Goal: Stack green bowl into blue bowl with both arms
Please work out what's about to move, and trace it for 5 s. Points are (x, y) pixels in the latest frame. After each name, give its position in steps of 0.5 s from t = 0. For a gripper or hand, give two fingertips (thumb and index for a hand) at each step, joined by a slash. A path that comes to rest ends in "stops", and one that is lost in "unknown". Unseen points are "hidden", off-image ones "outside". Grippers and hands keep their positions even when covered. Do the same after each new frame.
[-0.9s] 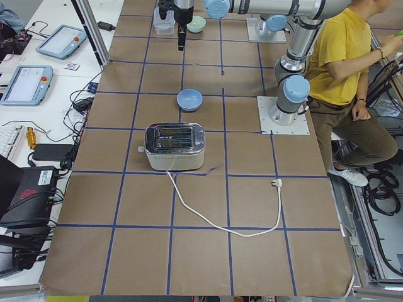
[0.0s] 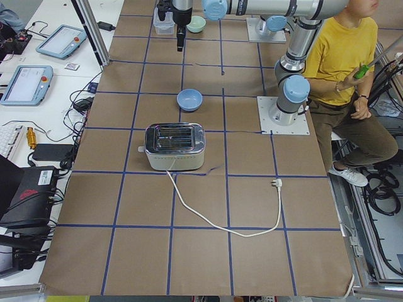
blue bowl: (190, 100) (190, 100) (190, 100) (190, 100) (190, 100) (190, 100) (189, 97) (189, 94) (189, 90) (186, 79) (182, 66)
green-handled reacher tool: (389, 49) (382, 107) (374, 164) (370, 179) (368, 176) (367, 174) (363, 171) (359, 170) (356, 168) stops
hand on the left: (360, 67)/(368, 72) (360, 92)/(362, 101) (361, 117)/(356, 130) (375, 99)/(375, 105) (375, 97)/(378, 101) (354, 127)/(357, 136) (353, 132)/(353, 142) (356, 129)/(354, 138) (360, 127)/(354, 135) stops
hand on the right: (355, 111)/(351, 117) (355, 127)/(356, 134) (356, 144)/(361, 150) (358, 147)/(364, 153) (359, 145)/(364, 151) (357, 144)/(361, 150) (355, 145)/(359, 151) (353, 146)/(357, 152) (352, 147)/(355, 153) stops
robot's left gripper: (181, 53)/(181, 40) (180, 52)/(180, 39) (181, 52)/(181, 39) (181, 52)/(181, 40) (181, 64)/(182, 51) (187, 95)/(186, 82) (191, 115)/(191, 102) (193, 115)/(193, 109) (190, 104)/(190, 103) (187, 83)/(187, 82) (184, 67)/(184, 67)
robot's right gripper: outside outside outside outside outside outside (188, 16)/(190, 7) (190, 27)/(192, 18) (192, 33)/(193, 25) (194, 35)/(195, 30) (194, 32)/(194, 32)

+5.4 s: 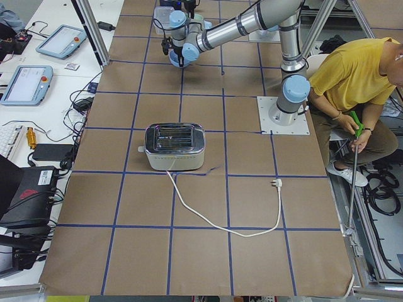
green bowl: (195, 21) (192, 18) (189, 15) (184, 21) (179, 34) (180, 43) (181, 50) (180, 53) stops
green-handled reacher tool: (355, 167) (353, 166) (351, 165) (351, 164) (351, 164) (350, 164) (350, 163) (349, 162) stops
hand on the left: (358, 127)/(355, 134) (357, 127)/(354, 133) (357, 127)/(353, 133) (356, 126)/(353, 133) (356, 126)/(353, 133) (356, 127)/(352, 133) (355, 127)/(351, 132) (353, 124)/(349, 131) stops
robot's left gripper: (182, 67)/(182, 66) (182, 65)/(182, 65) (180, 66)/(179, 59) (177, 61)/(178, 52) (179, 52)/(182, 42) (181, 50)/(184, 38) (181, 52)/(183, 40) (181, 52)/(183, 40) (181, 52)/(183, 40) (181, 52)/(183, 40) (184, 53)/(183, 41)
robot's right gripper: (191, 27)/(191, 27) (185, 15)/(185, 14) (183, 16)/(183, 15) (176, 26)/(177, 26) (172, 42)/(172, 41) (173, 55)/(173, 54) (174, 60)/(175, 59) (167, 58)/(173, 50) (161, 27)/(167, 18) (176, 2)/outside outside

